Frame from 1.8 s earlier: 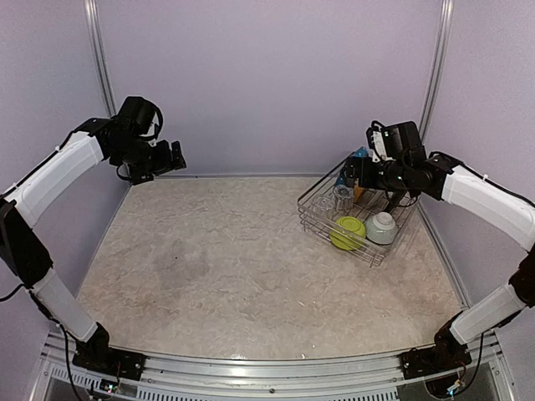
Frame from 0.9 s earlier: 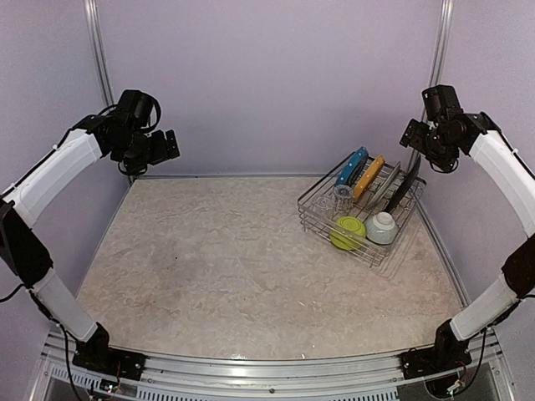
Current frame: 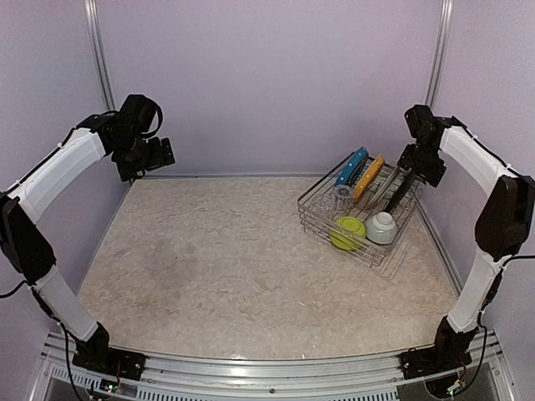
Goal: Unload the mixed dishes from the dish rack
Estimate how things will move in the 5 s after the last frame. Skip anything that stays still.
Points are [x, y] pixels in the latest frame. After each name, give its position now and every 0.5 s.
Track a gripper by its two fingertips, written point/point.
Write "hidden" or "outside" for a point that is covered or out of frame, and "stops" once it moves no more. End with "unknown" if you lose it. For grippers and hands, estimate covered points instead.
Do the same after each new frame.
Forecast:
black square floral plate: [402, 186] [402, 186] [403, 187] [403, 187] [405, 185] [407, 179] [416, 165] [408, 136] [367, 120] [325, 139] [300, 159]
robot's left gripper: [137, 173]/[169, 161] [134, 174]/[165, 160] [134, 175]/[164, 161] [133, 176]/[164, 162] [135, 176]/[166, 162] [138, 178]/[168, 164] [140, 177]/[170, 163] [143, 167]/[171, 151] [153, 152]/[180, 140] [177, 156]/[199, 153] [194, 165]/[210, 169]
robot's right gripper: [408, 169]/[431, 183] [403, 179]/[422, 191] [400, 185]/[416, 193] [405, 182]/[413, 187] [410, 180]/[413, 181] [413, 174]/[415, 174] [424, 155]/[427, 156] [429, 135]/[433, 135] [387, 117]/[390, 117] [346, 137]/[349, 136] [318, 150]/[320, 150]

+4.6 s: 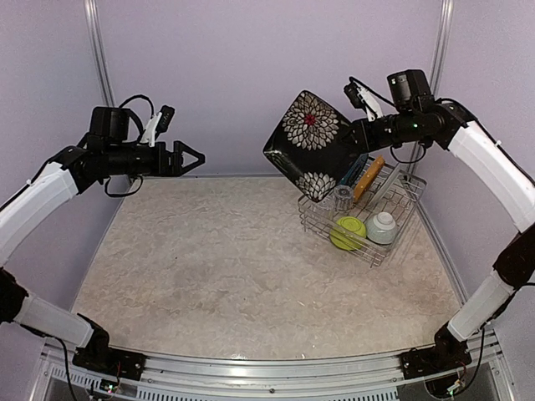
black square floral plate: [313, 146] [295, 164] [276, 181] [257, 198] [233, 192] [208, 185] [185, 177] [214, 183] [231, 195] [233, 206] [238, 212]
robot's left gripper: [183, 161]/[204, 159] [196, 167]/[210, 171] [217, 185]/[226, 188] [225, 193]/[227, 194] [219, 207]/[219, 207] [192, 198]/[193, 198] [164, 189]/[165, 188] [192, 193]/[192, 192] [207, 204]/[207, 203] [210, 212]/[210, 212] [214, 217]/[215, 217]
robot's right gripper: [338, 140]/[340, 140] [313, 155]/[314, 155] [297, 169]/[298, 169] [283, 186]/[284, 185] [278, 178]/[286, 171] [302, 145]/[321, 138] [331, 126]/[356, 121] [332, 136]/[357, 129] [332, 143]/[357, 136] [332, 148]/[357, 144] [329, 150]/[354, 146]

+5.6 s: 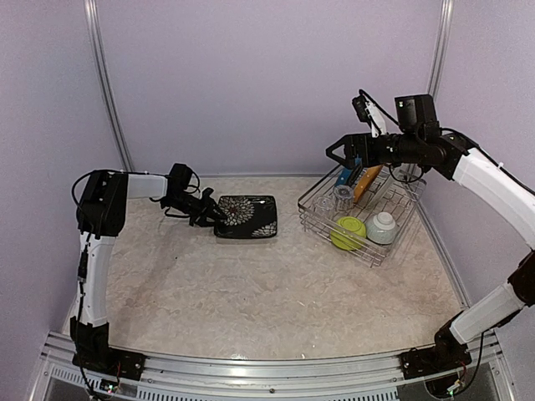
robot's left gripper: [222, 223]/[226, 218] [218, 223]/[227, 215] [217, 216]/[228, 208] [220, 216]/[232, 209] [189, 182]/[210, 169] [165, 158]/[184, 140] [139, 140]/[161, 120] [139, 145]/[160, 125] [142, 149]/[162, 130] stops
robot's right gripper: [328, 152]/[352, 149] [328, 152]/[352, 149] [327, 152]/[352, 149] [328, 152]/[353, 149] [350, 144]/[382, 143] [377, 136]/[409, 144] [390, 154]/[415, 169] [388, 165]/[408, 182] [381, 173]/[397, 189] [384, 177]/[393, 186] [389, 176]/[394, 182]

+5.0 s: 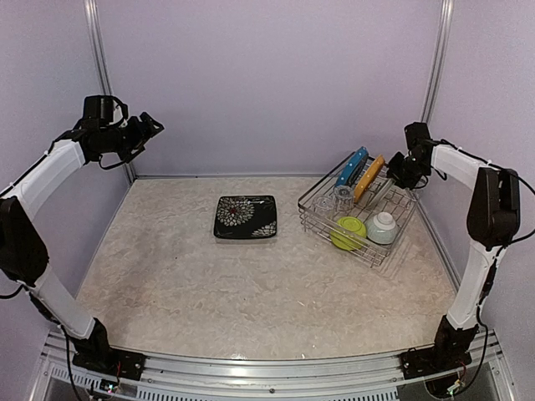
pale green round plate with flower: [385, 186] [386, 186] [388, 182] [395, 164] [395, 162] [395, 159] [383, 149] [336, 138] [301, 139] [283, 143] [279, 147]
robot's left gripper: [144, 147]/[163, 128] [147, 146]/[166, 127] [153, 148]/[172, 130] [153, 152]/[174, 133] [162, 151]/[184, 135] [172, 153]/[194, 137] [192, 141]/[209, 128] [211, 139]/[225, 128] [231, 152]/[243, 142] [238, 156]/[244, 149] [243, 150]/[243, 150]
robot's right gripper: [389, 176]/[394, 182] [390, 176]/[395, 181] [395, 166]/[401, 171] [401, 155]/[406, 158] [414, 160]/[416, 162] [424, 166]/[427, 167] [404, 140]/[406, 141] [354, 128]/[355, 129] [323, 135]/[324, 136] [305, 139]/[306, 140] [301, 144]/[302, 145]

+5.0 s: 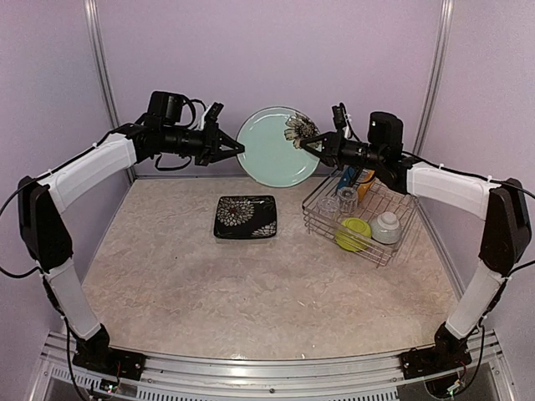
pale green round plate with flower: [278, 147] [275, 157] [261, 157] [246, 168] [239, 191] [240, 202] [242, 207] [243, 211] [244, 215] stops
robot's left gripper: [243, 150]/[243, 150] [239, 161]/[240, 160] [228, 164]/[228, 164] [209, 179]/[209, 179] [211, 198]/[211, 198] [212, 209]/[212, 209] [215, 210]/[216, 210] [216, 215]/[219, 211] [213, 221]/[225, 210] [208, 218]/[231, 207] [174, 184]/[202, 177]
robot's right gripper: [301, 144]/[302, 146] [299, 139]/[303, 147] [299, 145]/[313, 161] [307, 152]/[324, 167] [315, 150]/[332, 165] [320, 147]/[337, 162] [324, 147]/[341, 162] [329, 149]/[346, 165] [335, 149]/[354, 165] [345, 155]/[367, 171] [368, 134]/[395, 150]

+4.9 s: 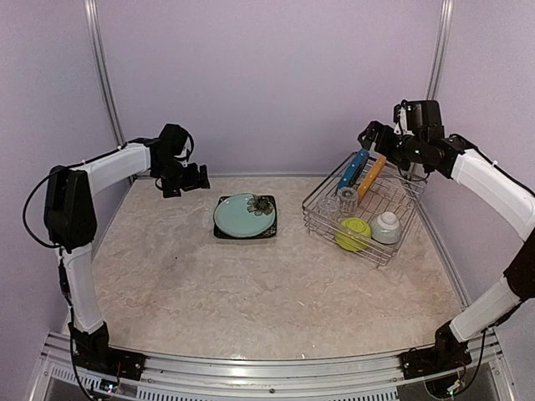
orange dotted plate: [370, 179] [370, 179] [370, 179] [370, 179] [370, 179] [375, 178] [379, 174] [382, 166] [386, 163] [395, 159] [382, 151]
robot's left gripper: [182, 194]/[209, 187] [142, 159]/[168, 144] [125, 149]/[150, 130] [119, 150]/[145, 131] [118, 152]/[144, 133] [122, 155]/[147, 136] [126, 156]/[152, 138] [129, 157]/[154, 139] [134, 157]/[160, 140] [143, 153]/[168, 137] [167, 147]/[190, 135]
robot's right gripper: [360, 138]/[387, 153] [383, 133]/[409, 150] [369, 153]/[393, 169] [367, 166]/[383, 180] [368, 171]/[377, 180] [373, 172]/[379, 177] [378, 169]/[384, 173] [382, 155]/[388, 159] [388, 153]/[394, 157] [398, 147]/[405, 151] [386, 145]/[392, 148]

